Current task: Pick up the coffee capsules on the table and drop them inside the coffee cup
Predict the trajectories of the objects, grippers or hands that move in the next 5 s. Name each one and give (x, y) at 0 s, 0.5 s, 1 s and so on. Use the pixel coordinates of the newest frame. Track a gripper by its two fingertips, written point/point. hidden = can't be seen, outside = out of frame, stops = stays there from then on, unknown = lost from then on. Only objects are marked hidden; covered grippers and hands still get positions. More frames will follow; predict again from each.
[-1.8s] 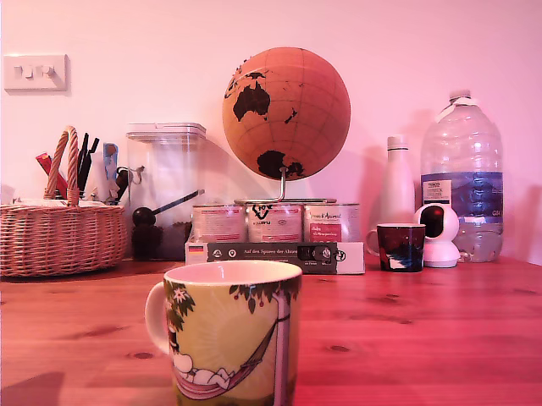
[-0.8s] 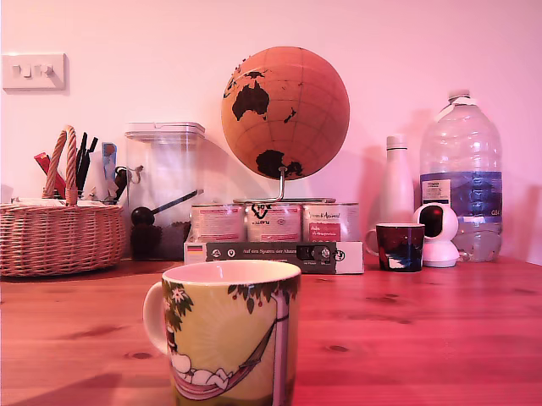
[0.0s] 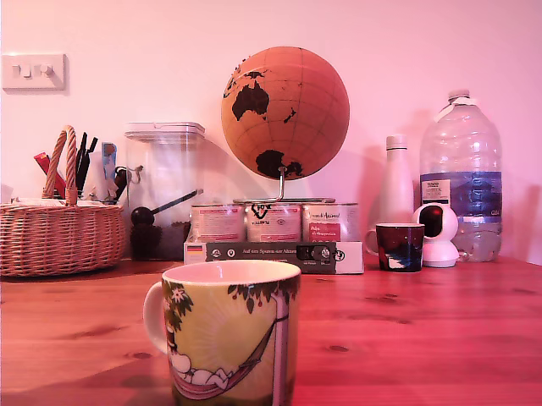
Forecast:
gripper: outside (43, 170)/(43, 170) (94, 176)/(94, 176) (118, 199)/(118, 199) (123, 198)/(123, 198) (163, 219)/(163, 219) (207, 269)/(207, 269) (242, 283)/(242, 283) (258, 325)/(258, 325) (235, 338)/(235, 338) (209, 349)/(209, 349)

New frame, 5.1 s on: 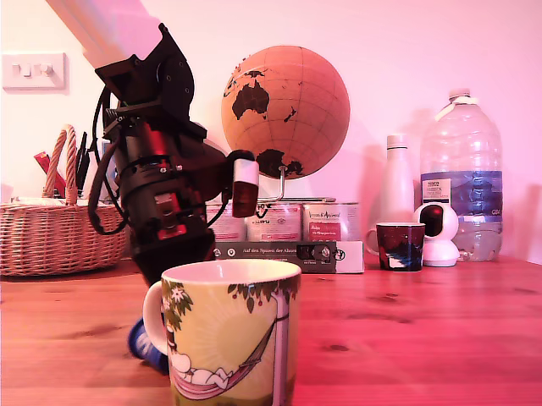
blue coffee capsule: (158, 346) (125, 354) (91, 371) (76, 382) (80, 380) (90, 373) (106, 363) (111, 360) stops
gripper: (203, 351)/(203, 351) (166, 355)/(166, 355) (145, 350)/(145, 350) (193, 242)/(193, 242) (177, 208)/(178, 208) (141, 195)/(141, 195) (107, 203)/(107, 202) (62, 198)/(62, 198) (20, 275)/(20, 275) (11, 298)/(11, 298) (19, 279)/(35, 266)

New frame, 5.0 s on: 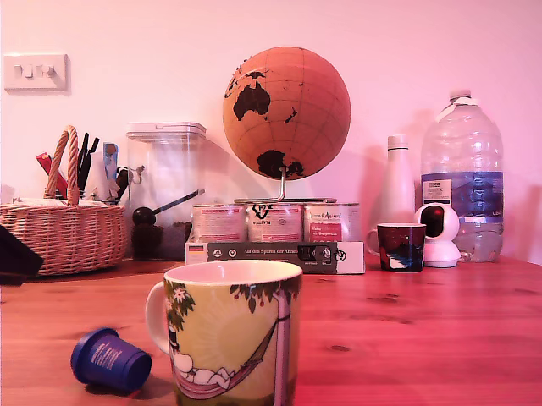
blue coffee capsule: (111, 360) (111, 360) (111, 360) (111, 360) (111, 360) (111, 360) (114, 359) (117, 358) (113, 357) (102, 355) (98, 352)
gripper: (19, 279)/(35, 266) (4, 292)/(48, 264) (28, 304)/(82, 299) (53, 334)/(112, 340) (61, 345)/(125, 355) (71, 362)/(136, 379) (73, 359)/(139, 378) (86, 354)/(147, 376) (85, 343)/(147, 365) (97, 350)/(133, 363) (101, 349)/(128, 364)

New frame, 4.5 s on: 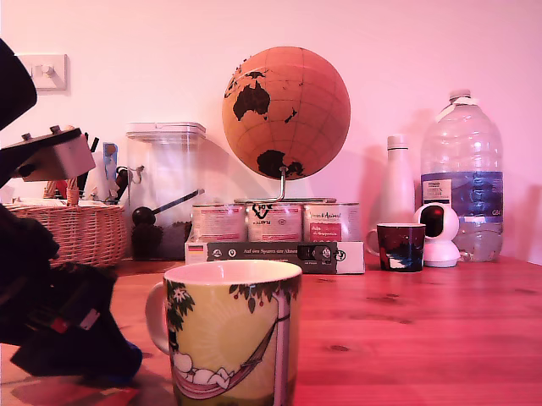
blue coffee capsule: (102, 355) (98, 352) (71, 342) (93, 257) (130, 210) (159, 183) (194, 221) (224, 256) hidden hidden hidden
gripper: (97, 350)/(133, 363) (101, 349)/(128, 364) (70, 351)/(94, 370) (87, 258)/(112, 259) (145, 165)/(164, 145) (192, 179)/(214, 159) (232, 244)/(256, 239) (220, 260)/(243, 259) (224, 255)/(253, 253) (216, 255)/(263, 253) (232, 209)/(267, 198)

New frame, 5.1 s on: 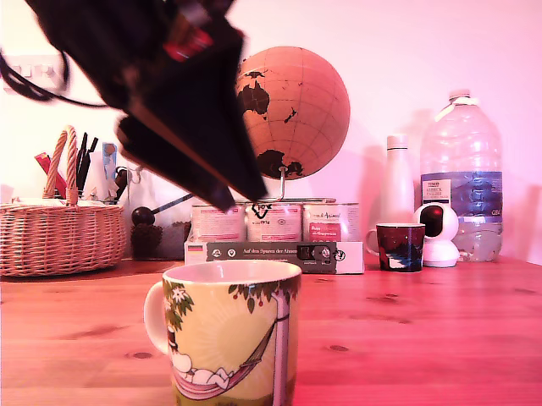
gripper: (229, 199)/(257, 189) (178, 100)/(181, 99) (121, 139)/(121, 138) (98, 188)/(99, 188) (89, 194)/(104, 192) (92, 218)/(135, 214) (101, 244)/(149, 243) (101, 272)/(149, 273) (139, 275)/(183, 276) (163, 275)/(203, 274) (178, 286)/(215, 283)

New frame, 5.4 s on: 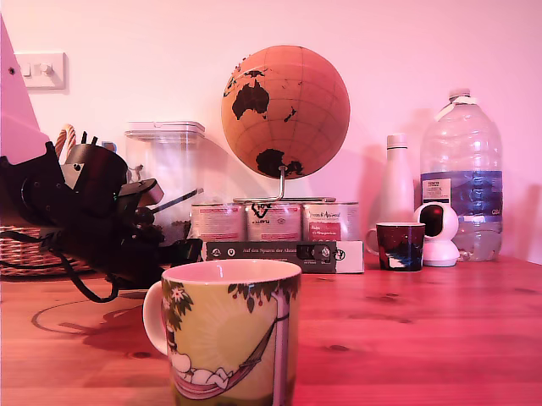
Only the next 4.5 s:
brown coffee capsule: hidden hidden hidden hidden (192, 229) (190, 213) (189, 197) (187, 184) (186, 172) (184, 160)
gripper: (182, 287)/(217, 284) (192, 287)/(206, 286) (194, 283)/(204, 283) (192, 271)/(202, 270) (191, 237)/(201, 235) (198, 212)/(208, 209) (194, 203)/(204, 200) (175, 183)/(185, 176) (203, 174)/(212, 166) (182, 172)/(191, 162)

